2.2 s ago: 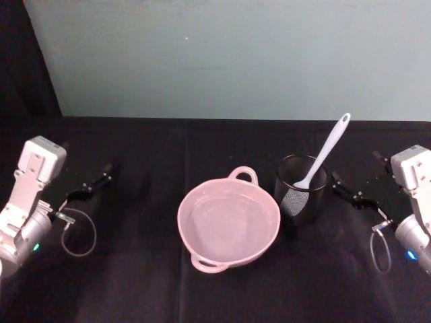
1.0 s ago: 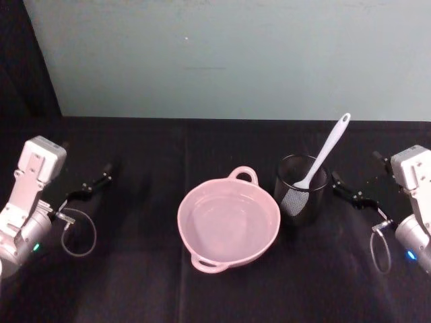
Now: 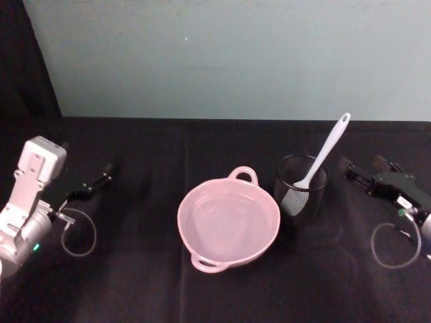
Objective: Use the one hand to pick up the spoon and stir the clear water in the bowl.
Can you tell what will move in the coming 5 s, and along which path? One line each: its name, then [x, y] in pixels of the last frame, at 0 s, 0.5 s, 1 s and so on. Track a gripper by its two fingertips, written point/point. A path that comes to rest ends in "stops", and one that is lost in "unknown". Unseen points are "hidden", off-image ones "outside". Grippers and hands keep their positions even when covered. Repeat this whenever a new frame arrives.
white silicone spatula spoon: [317, 166] [317, 166] [317, 166] [316, 165] [315, 161] [319, 134] [324, 107] [323, 104] [305, 112] [263, 137] [235, 181]
robot's right gripper: [343, 166]/[375, 163] [326, 136]/[345, 145] [317, 122]/[333, 129] [322, 128]/[334, 131] [329, 128]/[332, 128] [329, 95]/[333, 93] [327, 70]/[332, 66] [328, 70]/[333, 67] [328, 68]/[333, 64] [256, 108]/[260, 104] [233, 157]/[236, 152]

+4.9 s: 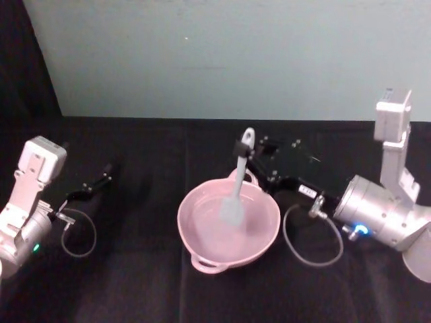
white silicone spatula spoon: [239, 178] [218, 192] [240, 166] [251, 174] [222, 188] [230, 172] [240, 175] [235, 183] [220, 185] [248, 168] [239, 184]
robot's right gripper: [236, 151]/[240, 147] [214, 164]/[218, 159] [239, 137]/[244, 133] [246, 150]/[251, 145] [217, 166]/[221, 161] [225, 144]/[229, 141] [255, 138]/[259, 134] [222, 167]/[226, 162] [216, 154]/[220, 150] [250, 135]/[254, 132] [236, 160]/[240, 155]

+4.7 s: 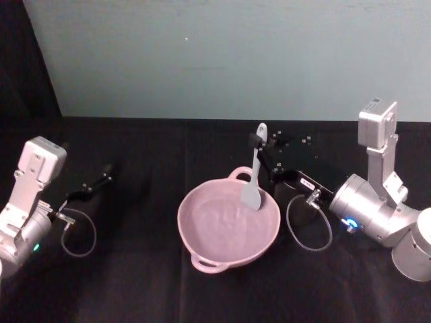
white silicone spatula spoon: [255, 167] [228, 196] [209, 193] [234, 180] [254, 169] [249, 167] [244, 166] [249, 168] [241, 180] [212, 198] [226, 178]
robot's right gripper: [253, 140]/[257, 136] [220, 172]/[224, 167] [204, 166]/[208, 161] [240, 137]/[245, 133] [250, 144]/[255, 140] [218, 170]/[223, 166] [212, 153]/[217, 149] [256, 135]/[260, 132] [238, 160]/[243, 155] [208, 170]/[212, 166] [222, 145]/[226, 141]

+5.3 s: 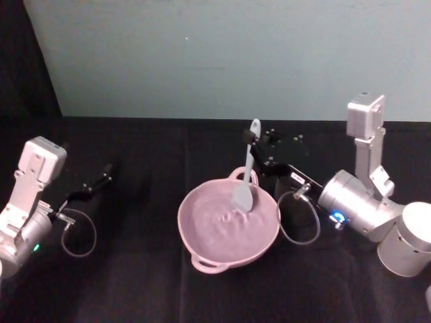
white silicone spatula spoon: [248, 166] [249, 181] [218, 196] [218, 183] [242, 168] [244, 179] [227, 192] [237, 160] [263, 134] [289, 131] [308, 134]
robot's right gripper: [246, 136]/[251, 133] [246, 154]/[251, 151] [209, 173]/[213, 168] [206, 154]/[210, 150] [244, 136]/[249, 132] [247, 148]/[251, 144] [218, 169]/[223, 164] [233, 129]/[238, 125] [271, 79]/[276, 75] [304, 72]/[308, 68] [307, 102]/[311, 99]

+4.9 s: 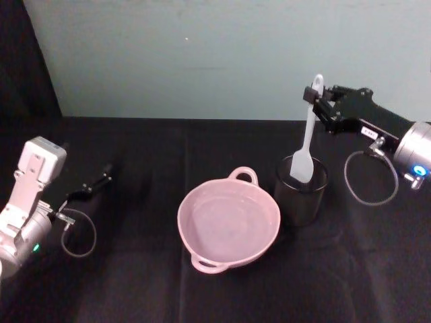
white silicone spatula spoon: [309, 129] [302, 155] [304, 164] [305, 166] [311, 166] [316, 168] stops
robot's right gripper: [308, 95]/[312, 92] [303, 121]/[307, 119] [307, 127]/[311, 126] [311, 131]/[315, 130] [308, 135]/[322, 132] [308, 141]/[333, 137] [318, 144]/[346, 140] [349, 156]/[382, 145] [349, 149]/[388, 129] [343, 169]/[379, 149] [342, 171]/[378, 150]

